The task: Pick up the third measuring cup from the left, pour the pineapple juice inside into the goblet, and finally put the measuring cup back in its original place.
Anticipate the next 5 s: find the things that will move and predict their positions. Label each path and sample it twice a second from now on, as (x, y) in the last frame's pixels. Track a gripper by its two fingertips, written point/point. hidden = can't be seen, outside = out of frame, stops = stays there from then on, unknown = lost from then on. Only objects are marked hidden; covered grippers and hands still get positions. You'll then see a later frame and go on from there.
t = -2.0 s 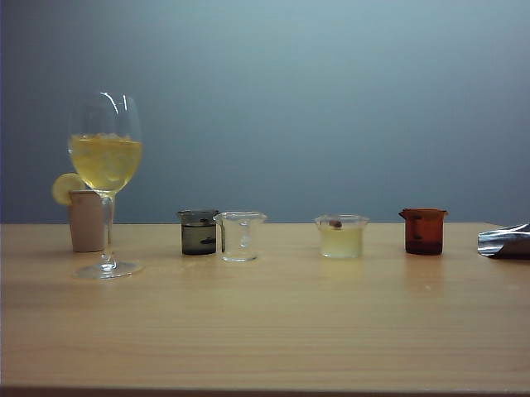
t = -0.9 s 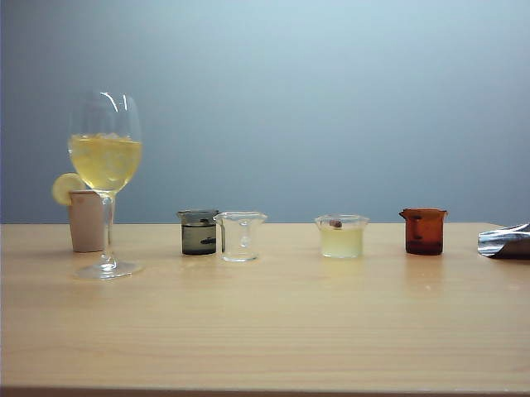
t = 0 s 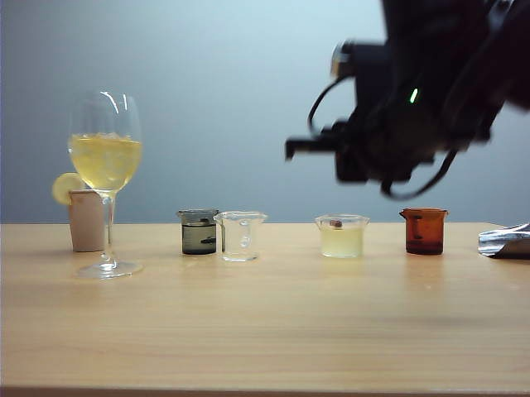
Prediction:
clear measuring cup with wooden handle: (341, 236) (341, 236) (341, 236) (341, 236) (341, 236) (341, 236) (343, 236) (343, 236) (344, 236) (344, 236) (339, 193)
robot's left gripper: outside outside outside outside outside outside outside (26, 3)/(26, 3) (26, 5)/(26, 5) (27, 2)/(27, 2) (28, 1)/(28, 1)
robot's right gripper: (346, 166)/(349, 166) (320, 214)/(349, 215) (316, 226)/(377, 230) (314, 239)/(372, 240) (312, 239)/(367, 241) (315, 238)/(370, 241) (319, 236)/(374, 239) (316, 236)/(371, 239) (325, 237)/(362, 239) (322, 236)/(359, 238) (319, 196)/(355, 199)

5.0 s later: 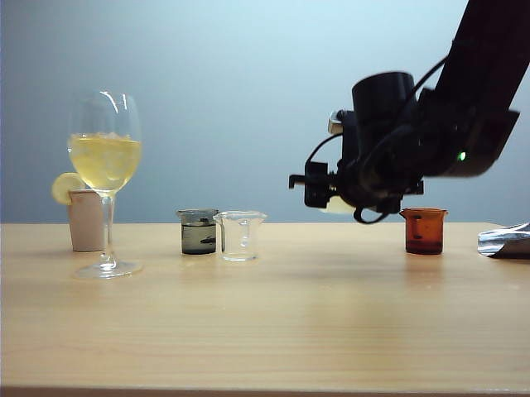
clear measuring cup with wooden handle: (339, 193) (322, 111) (278, 58) (228, 35) (188, 55) (162, 65) (156, 72) (148, 77) (143, 75) (141, 74) (135, 71)
robot's left gripper: (28, 1)/(28, 1) outside outside outside outside stops
robot's right gripper: (319, 196)/(355, 199) (308, 113)/(343, 120) (251, 53)/(284, 65) (201, 29)/(236, 43) (164, 52)/(199, 62) (134, 67)/(170, 72) (128, 76)/(163, 75) (122, 80)/(156, 74) (122, 85)/(153, 73) (124, 87)/(151, 70) (119, 86)/(143, 64)

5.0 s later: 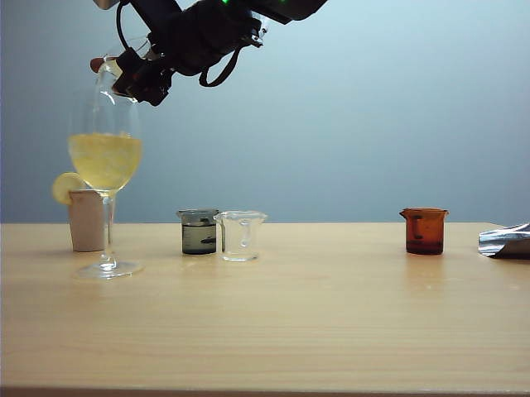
clear measuring cup with wooden handle: (134, 70) (135, 69) (135, 68) (135, 66) (133, 64) (131, 63) (130, 65) (126, 64) (124, 62) (164, 55) (229, 45)
robot's right gripper: (118, 86)/(143, 64) (120, 86)/(142, 62) (121, 88)/(140, 60) (123, 89)/(139, 58) (124, 89)/(136, 55) (122, 90)/(128, 51) (124, 91)/(123, 49) (125, 92)/(121, 48) (119, 89)/(125, 50) (136, 71)/(158, 45) (212, 53)/(239, 40)

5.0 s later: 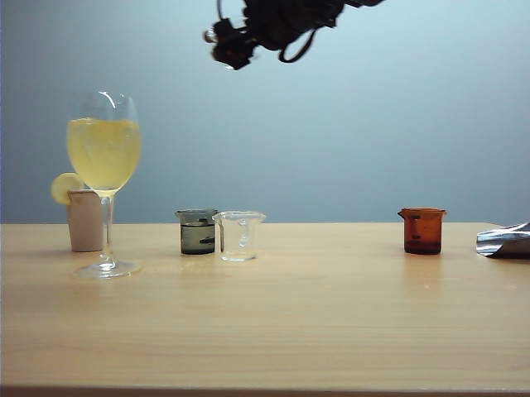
clear measuring cup with wooden handle: (234, 45) (285, 88) (307, 152) (319, 194) (334, 218) (333, 233) (328, 235) (318, 237) stops
robot's right gripper: (218, 54)/(245, 42) (258, 101)/(287, 94) (283, 160)/(316, 157) (290, 203)/(324, 199) (308, 225)/(341, 221) (305, 239)/(338, 236) (300, 241)/(336, 238) (290, 249)/(338, 248) (292, 235)/(341, 235) (305, 243)/(357, 244) (362, 78)/(365, 79)

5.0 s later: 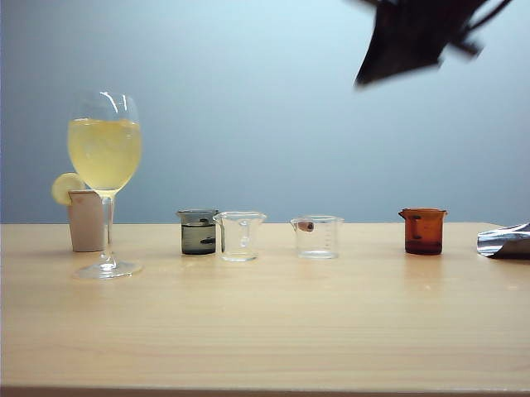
robot's right gripper: (362, 78)/(365, 79) outside (493, 14)/(497, 14) (492, 31)/(496, 31) (493, 33)/(496, 33) (493, 34)/(496, 34) (493, 34)/(496, 34) (493, 34)/(496, 34) outside outside outside

